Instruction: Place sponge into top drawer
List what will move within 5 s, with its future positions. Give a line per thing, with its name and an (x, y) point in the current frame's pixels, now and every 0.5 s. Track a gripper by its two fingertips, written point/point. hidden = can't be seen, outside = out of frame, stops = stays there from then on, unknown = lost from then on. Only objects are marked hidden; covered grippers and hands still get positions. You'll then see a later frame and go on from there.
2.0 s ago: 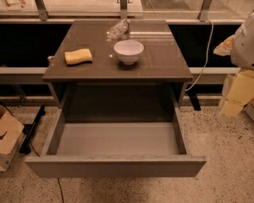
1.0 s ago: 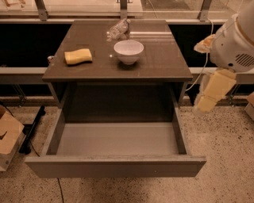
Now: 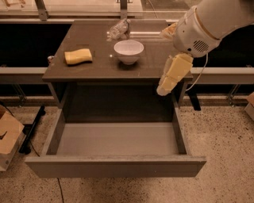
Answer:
robot gripper with yellow fingers: (161, 92)/(160, 34) (146, 88)/(149, 31) (129, 83)/(133, 29) (114, 79)/(117, 30) (103, 76)/(104, 32) (97, 73)/(98, 34) (92, 71)/(92, 36) (91, 71)/(92, 36) (87, 71)/(90, 38) (84, 71)/(89, 40) (81, 66)/(84, 44)

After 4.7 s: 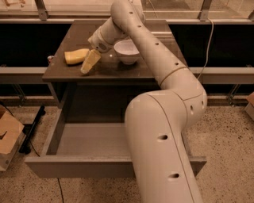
yellow sponge: (79, 57) (75, 58) (75, 57) (76, 57) (80, 56) (83, 54) (87, 66) (92, 89) (101, 120) (111, 130) (118, 131)
robot gripper with yellow fingers: (84, 71)/(88, 40) (80, 64)/(82, 46) (79, 60)/(79, 50) (81, 58)/(80, 50) (84, 58)/(83, 50) (88, 56)/(87, 48) (92, 68)/(91, 60) (98, 92)/(97, 83) (107, 123)/(106, 114) (115, 133)/(115, 125) (122, 134)/(122, 126)

